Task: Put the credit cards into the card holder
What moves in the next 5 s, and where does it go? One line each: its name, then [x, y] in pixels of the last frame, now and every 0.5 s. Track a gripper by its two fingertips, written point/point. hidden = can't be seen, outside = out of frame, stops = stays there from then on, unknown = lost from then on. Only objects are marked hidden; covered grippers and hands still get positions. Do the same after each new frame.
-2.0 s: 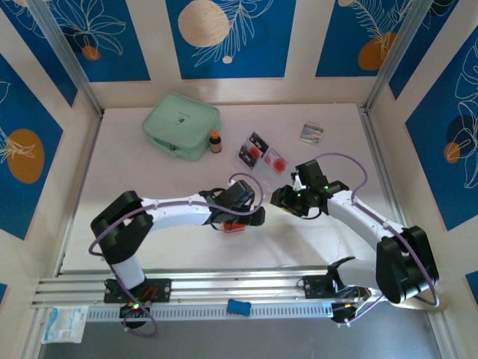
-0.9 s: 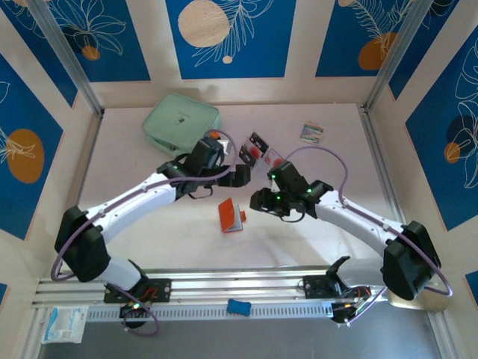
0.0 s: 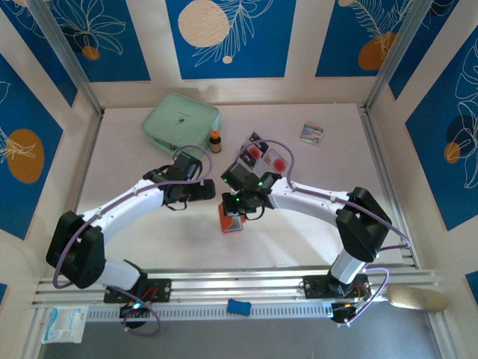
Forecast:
robot's left gripper: [182, 195]/[208, 191] [190, 200]/[215, 198] [202, 211]/[226, 212] [199, 217]/[224, 220] stops
robot's right gripper: [228, 210]/[228, 210] [242, 223]/[242, 223] [240, 223]/[241, 223] [243, 219]/[244, 219] [246, 209]/[254, 210] [244, 208]/[250, 208] [247, 209]/[247, 209] [243, 210]/[244, 210] [239, 213]/[239, 213] stops

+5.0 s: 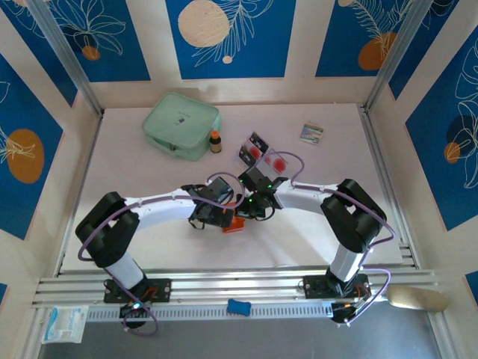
robot's left gripper: [199, 214]/[224, 220] [200, 215]/[225, 221] [200, 215]/[225, 221] [200, 215]/[225, 221] [199, 215]/[224, 221] [198, 207]/[224, 212] [197, 203]/[222, 207] [197, 209]/[222, 214] stops
robot's right gripper: [238, 215]/[239, 215] [240, 210]/[240, 211] [238, 210]/[238, 210] [241, 206]/[249, 208] [241, 211]/[248, 211] [243, 212]/[248, 212] [244, 210]/[250, 210] [243, 209]/[249, 209] [239, 210]/[246, 210] stops

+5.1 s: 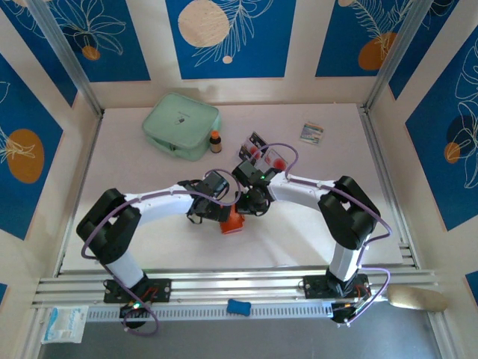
robot's left gripper: [197, 208]/[222, 214] [197, 208]/[222, 214] [197, 208]/[222, 214] [197, 208]/[222, 214] [197, 208]/[222, 214] [197, 208]/[222, 214] [197, 209]/[222, 215] [201, 197]/[227, 202] [194, 170]/[221, 170] [158, 161]/[187, 160] [119, 170]/[147, 165]
robot's right gripper: [243, 211]/[244, 211] [240, 210]/[240, 210] [238, 212]/[238, 212] [238, 213]/[238, 213] [238, 214]/[238, 214] [238, 216]/[239, 216] [236, 215]/[240, 215] [243, 218]/[259, 219] [275, 192]/[296, 202] [303, 176]/[325, 190] [326, 164]/[349, 178]

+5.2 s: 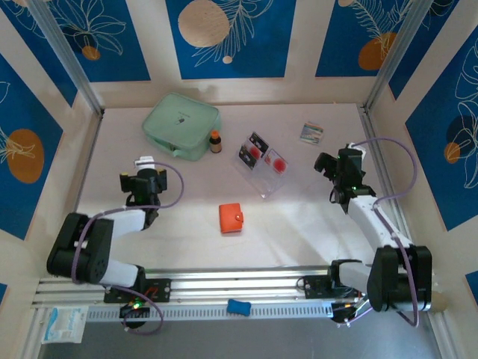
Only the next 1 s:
robot's left gripper: [128, 174]/[155, 171] [137, 169]/[164, 169] [144, 169]/[170, 172]
robot's right gripper: [326, 159]/[351, 171] [312, 168]/[337, 172] [305, 167]/[329, 168]

